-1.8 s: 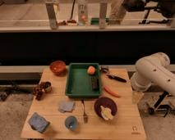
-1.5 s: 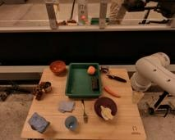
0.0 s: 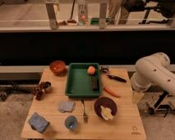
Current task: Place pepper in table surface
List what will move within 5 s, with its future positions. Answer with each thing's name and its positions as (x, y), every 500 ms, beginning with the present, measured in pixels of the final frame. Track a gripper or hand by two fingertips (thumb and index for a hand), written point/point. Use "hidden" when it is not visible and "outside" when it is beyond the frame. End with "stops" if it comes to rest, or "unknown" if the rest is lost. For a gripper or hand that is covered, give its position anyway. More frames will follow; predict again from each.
robot's right gripper: (135, 101)/(130, 81) (135, 101)/(130, 81) (135, 101)/(130, 81) (135, 101)/(130, 81) (128, 99)/(122, 80) (123, 98)/(115, 79) (119, 97)/(111, 79) (116, 95)/(108, 78) (111, 93)/(102, 76) (107, 92)/(98, 76) (107, 90)/(99, 74)

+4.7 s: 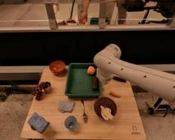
small orange fruit: (84, 20) (83, 20) (81, 21) (80, 21) (79, 21) (77, 21) (76, 21) (75, 22) (73, 22) stops
human hand: (85, 21)/(81, 23) (84, 21)/(80, 23) (83, 21)/(79, 23) (81, 22)/(78, 23) (80, 22)/(77, 23) (79, 22)/(75, 23) (78, 22)/(74, 23) (76, 22)/(73, 23) (75, 23)/(72, 23) outside outside
robot's right gripper: (107, 91)/(98, 75) (110, 89)/(104, 72) (109, 84)/(110, 69) (108, 85)/(113, 73) (106, 84)/(110, 72) stops

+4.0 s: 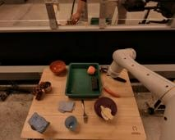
robot's right gripper: (106, 85)/(110, 72) (106, 84)/(109, 72) (106, 84)/(110, 71) (107, 82)/(110, 72) (110, 79)/(111, 72) (113, 75)/(114, 74) (114, 77)/(115, 73) (109, 92)/(113, 80) (106, 93)/(110, 81) (105, 93)/(110, 81) (105, 94)/(109, 84)

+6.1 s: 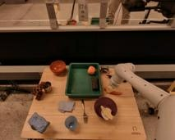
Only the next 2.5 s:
robot's right gripper: (107, 91)/(110, 84) (110, 86)/(113, 79) (110, 85)/(113, 78) (109, 89)/(112, 81) (109, 90)/(111, 83) (109, 90)/(110, 86)

